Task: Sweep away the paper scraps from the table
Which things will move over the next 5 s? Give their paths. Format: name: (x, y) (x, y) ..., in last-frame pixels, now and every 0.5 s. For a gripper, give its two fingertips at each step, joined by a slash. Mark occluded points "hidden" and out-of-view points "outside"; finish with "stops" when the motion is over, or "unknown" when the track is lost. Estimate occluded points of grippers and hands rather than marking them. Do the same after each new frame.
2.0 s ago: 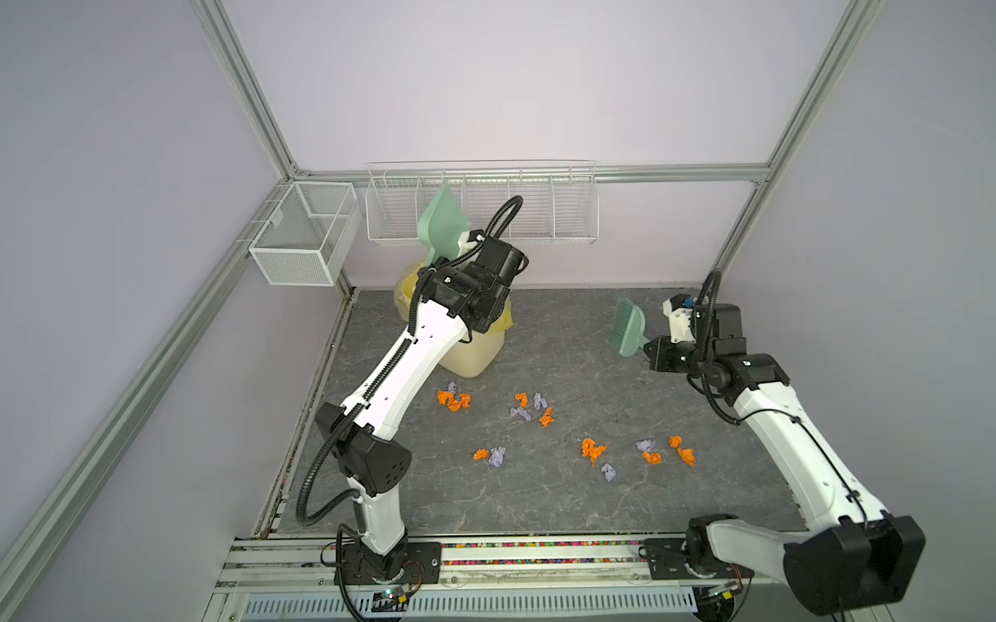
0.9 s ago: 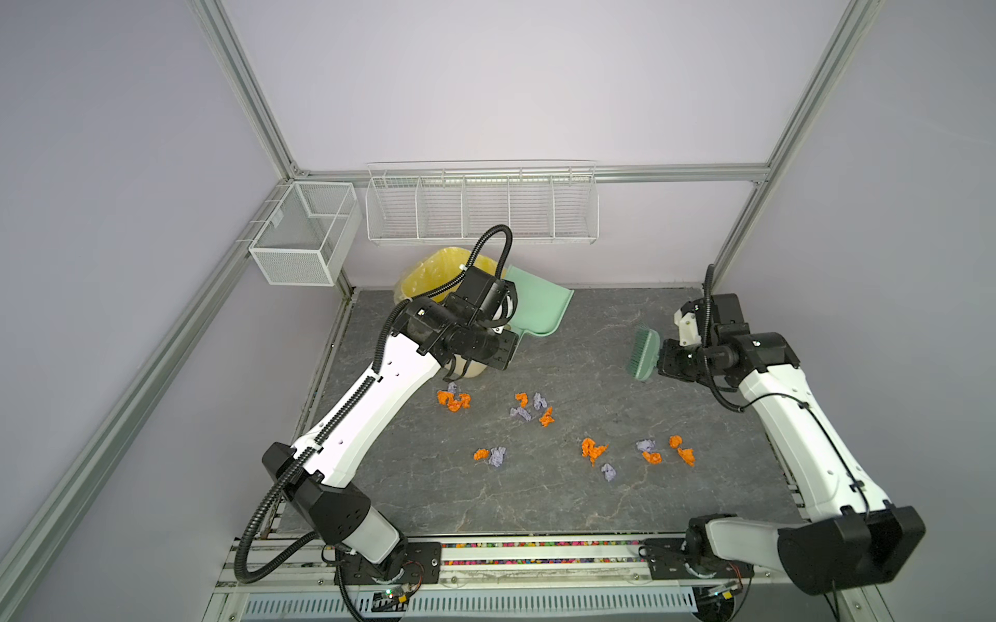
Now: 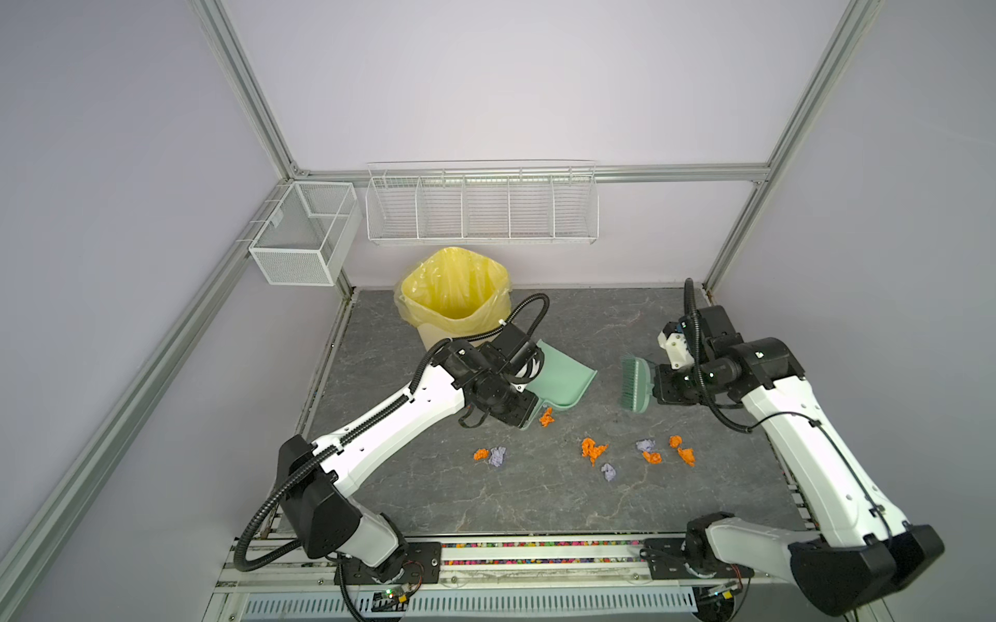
green dustpan: (560, 378) (567, 416) (568, 462) (569, 469) (570, 476) (570, 482) stops
green hand brush: (640, 386) (643, 396) (646, 409) (642, 415) (639, 421) (635, 426) (626, 432) (605, 435) (602, 432) (624, 428) (604, 435)
left gripper: (528, 407)/(537, 412) (531, 440)/(540, 446) (529, 479)/(538, 485) (530, 487)/(539, 493) (530, 495)/(540, 501) stops
right gripper: (655, 383)/(655, 392) (657, 391)/(657, 400) (660, 400)/(660, 409) (655, 404)/(656, 414) (650, 409)/(651, 419) (646, 413)/(647, 423) (635, 418)/(637, 427) (617, 423)/(620, 433) (615, 422)/(617, 432) (631, 419)/(634, 428) (616, 428)/(618, 437)

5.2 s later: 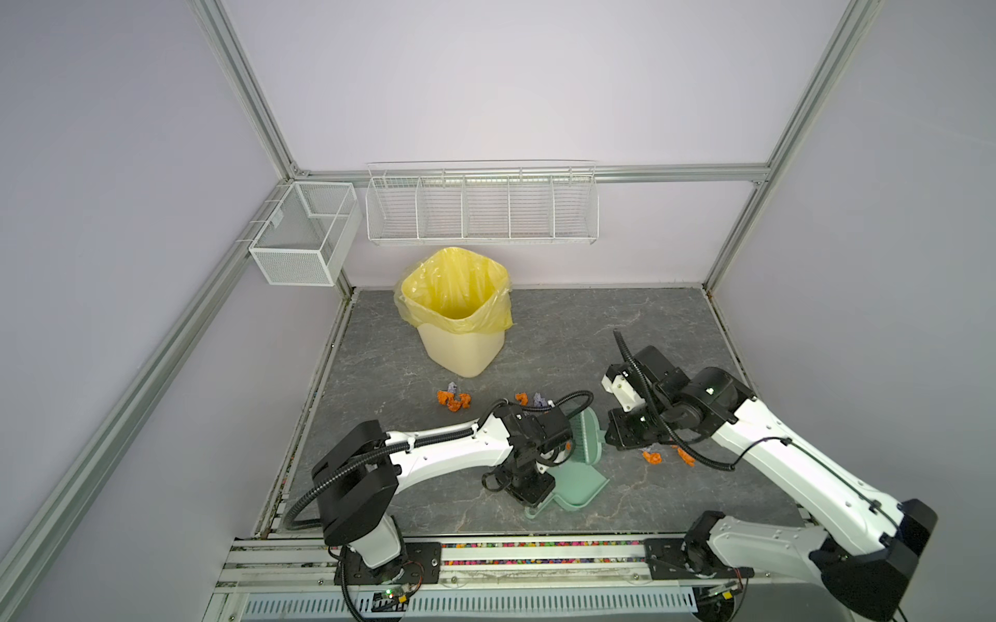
green dustpan: (574, 485) (571, 476) (569, 473) (569, 469) (570, 463) (573, 451) (587, 431) (570, 381) (534, 325) (496, 285) (470, 280)
green hand brush: (591, 435) (601, 406) (587, 400) (580, 406) (583, 413) (596, 391) (618, 365) (633, 348) (619, 342) (612, 344) (610, 344)
large orange paper scrap: hidden (571, 440) (570, 438) (570, 447) (568, 459) (571, 446) (584, 426) (568, 379) (531, 325) (496, 285) (478, 288)
left gripper: (534, 498)/(543, 504) (534, 490)/(543, 496) (532, 487)/(541, 493) (532, 483)/(541, 490) (533, 478)/(542, 484) (537, 468)/(546, 474) (548, 451)/(557, 457) (535, 409)/(545, 415) (509, 355)/(518, 359) (478, 317)/(487, 320) (459, 313)/(468, 316)
right gripper: (607, 429)/(608, 439) (610, 401)/(612, 411) (596, 392)/(598, 402) (590, 398)/(591, 407) (595, 407)/(596, 417) (610, 391)/(610, 400) (637, 375)/(635, 383) (652, 362)/(649, 370) (640, 358)/(637, 365) (632, 356)/(629, 364) (630, 356)/(627, 364)

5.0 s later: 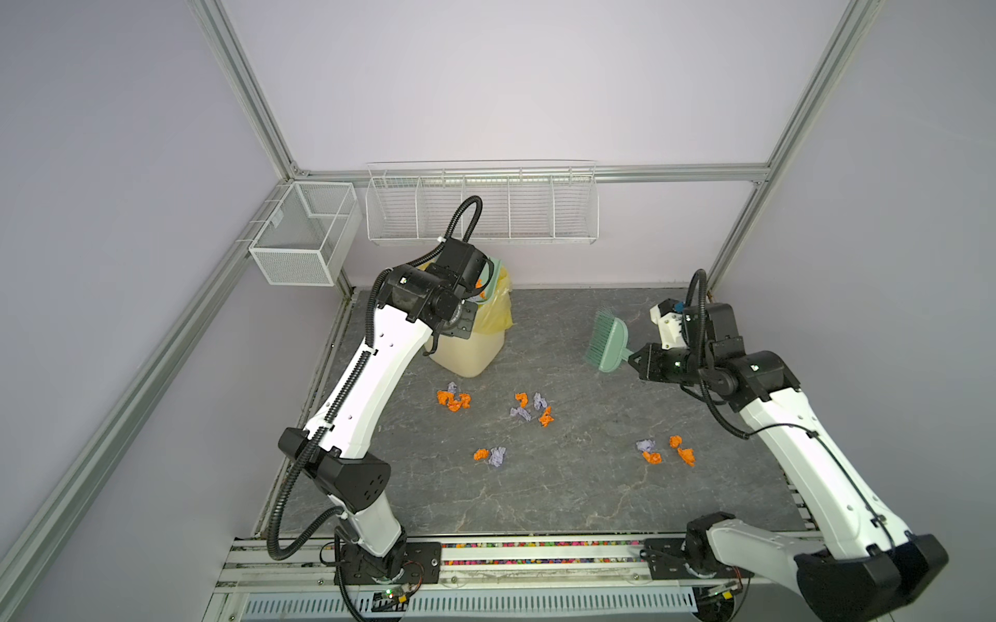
green dustpan: (470, 280) (437, 257) (444, 261) (444, 264) (448, 232) (517, 269) (546, 317) (580, 341) (604, 381) (600, 420) (599, 448)
green hand brush: (610, 344) (613, 355) (619, 359) (624, 362) (619, 359) (626, 364) (646, 378) (654, 378) (689, 386) (708, 392) (706, 402)
large orange paper scrap: (478, 288) hidden (459, 275) hidden hidden hidden hidden hidden hidden hidden hidden
left gripper: (459, 313)/(468, 316) (440, 299)/(450, 302) (433, 300)/(442, 305) (430, 302)/(439, 306) (440, 272)/(450, 275) (493, 308)/(503, 311) (517, 350)/(526, 355) (549, 372)/(559, 376) (566, 403)/(576, 409) (563, 436)/(572, 443) (561, 459)/(570, 466)
right gripper: (630, 356)/(627, 364) (632, 365)/(629, 373) (638, 370)/(635, 378) (641, 373)/(638, 381) (638, 370)/(635, 378) (644, 373)/(641, 381) (663, 383)/(660, 390) (671, 381)/(668, 389) (694, 383)/(693, 392) (703, 386)/(708, 392) (699, 392)/(706, 396)

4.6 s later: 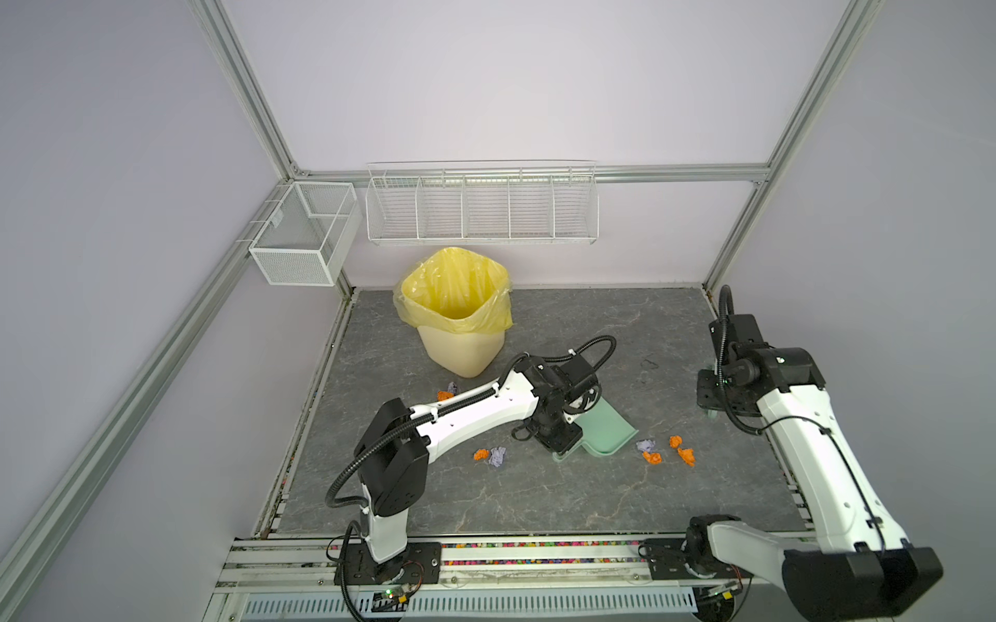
green dustpan: (599, 428) (599, 453) (602, 462) (604, 466) (605, 468) (608, 471) (612, 470) (616, 470) (618, 471) (616, 465) (614, 453)
green hand brush: (711, 393) (705, 404) (691, 409) (670, 416) (666, 414) (684, 409) (689, 415) (673, 431) (636, 430) (647, 422) (656, 410)
long orange paper scrap: (682, 451) (682, 451) (682, 451) (676, 450) (668, 449) (665, 446) (664, 446) (660, 450) (624, 463) (622, 457) (620, 446)
small orange paper scrap: (652, 457) (652, 457) (652, 457) (652, 457) (651, 457) (650, 457) (650, 457) (648, 458) (618, 476) (617, 470) (615, 459)
left gripper: (562, 443)/(571, 449) (560, 463)/(570, 470) (562, 470)/(571, 476) (563, 473)/(573, 480) (565, 476)/(574, 482) (567, 477)/(577, 483) (570, 476)/(579, 482) (576, 474)/(585, 482) (577, 476)/(587, 483) (577, 471)/(587, 478) (577, 462)/(587, 468)
right gripper: (705, 387)/(711, 392) (697, 393)/(705, 397) (683, 398)/(691, 401) (664, 403)/(670, 408) (660, 402)/(666, 408) (672, 401)/(680, 404) (675, 405)/(682, 408) (662, 418)/(669, 422) (642, 420)/(645, 429) (654, 415)/(656, 424) (663, 406)/(665, 415)

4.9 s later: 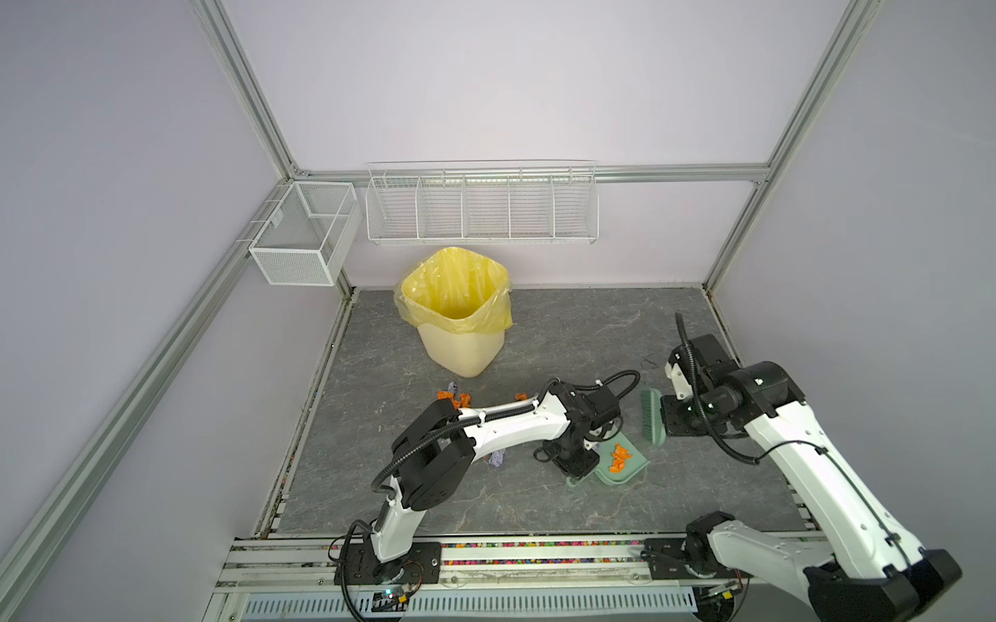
green dustpan: (615, 460) (610, 423) (598, 380) (586, 340) (572, 312) (534, 289) (498, 269) (472, 261) (445, 257) (428, 255) (430, 253)
green hand brush: (655, 415) (657, 390) (656, 376) (650, 371) (641, 369) (637, 372) (633, 373) (632, 379) stops
long orange paper scrap: (621, 453) (615, 418) (603, 377) (589, 337) (575, 307) (535, 285) (501, 264) (489, 263) hidden (431, 264) (434, 271)
small orange paper scrap: (616, 466) (611, 429) (599, 388) (586, 349) (574, 321) (538, 297) (507, 277) (486, 272) hidden hidden (433, 277)
purple paper scrap: hidden hidden hidden hidden hidden (528, 299) (496, 283) (481, 280) hidden hidden hidden
left gripper: (577, 468)/(587, 474) (576, 436)/(586, 442) (569, 399)/(579, 405) (560, 362)/(569, 367) (547, 336)/(557, 341) (512, 316)/(521, 320) (481, 299)/(490, 302) (464, 295)/(473, 299) (445, 297)/(454, 300) (431, 294)/(440, 298) (424, 293)/(433, 298)
right gripper: (663, 411)/(665, 420) (664, 386)/(665, 395) (664, 374)/(664, 383) (661, 370)/(661, 379) (655, 369)/(655, 378) (652, 372)/(650, 381) (649, 375)/(647, 384) (647, 379)/(646, 389) stops

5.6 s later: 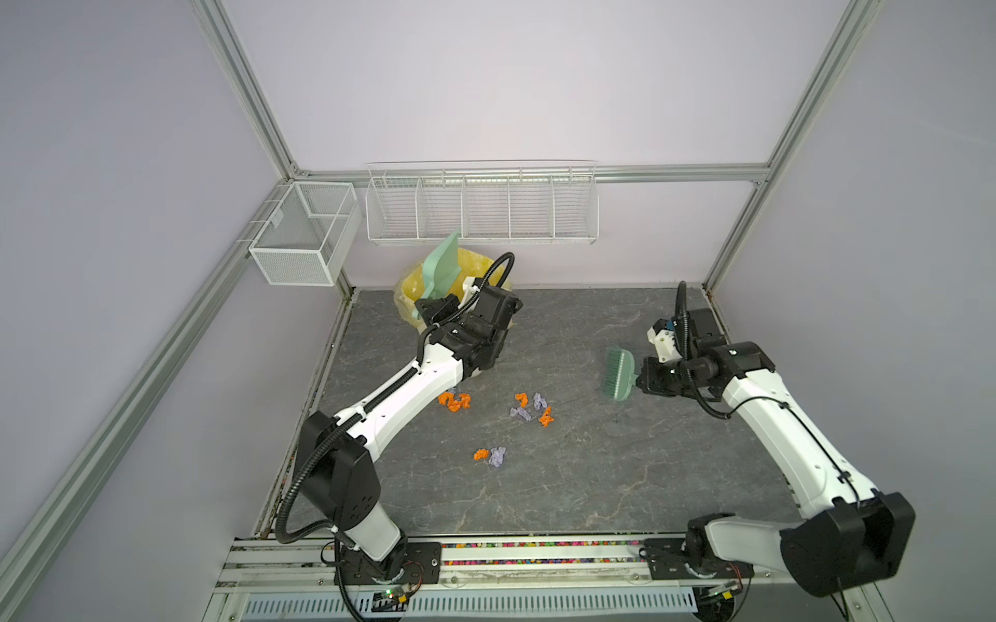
green dustpan: (440, 267) (436, 244) (458, 241) (498, 275) (529, 287) (557, 298) (562, 309) (558, 313) (553, 315) stops
green hand brush: (622, 375) (622, 375) (619, 375) (616, 374) (605, 370) (584, 365) (554, 370) (533, 388) (529, 399) (550, 401) (579, 401)
left gripper: (426, 306)/(436, 311) (430, 286)/(439, 289) (447, 289)/(456, 292) (478, 314)/(488, 318) (506, 324)/(515, 327) (532, 333)/(541, 336) (537, 342)/(546, 345) (533, 342)/(542, 345) (527, 343)/(536, 346) stops
right gripper: (638, 378)/(637, 386) (638, 378)/(637, 386) (637, 378)/(635, 386) (633, 377)/(632, 385) (623, 374)/(621, 381) (606, 370)/(604, 377) (580, 375)/(579, 383) (558, 388)/(556, 395) (553, 396)/(551, 403) (574, 398)/(572, 406) (602, 398)/(601, 406)

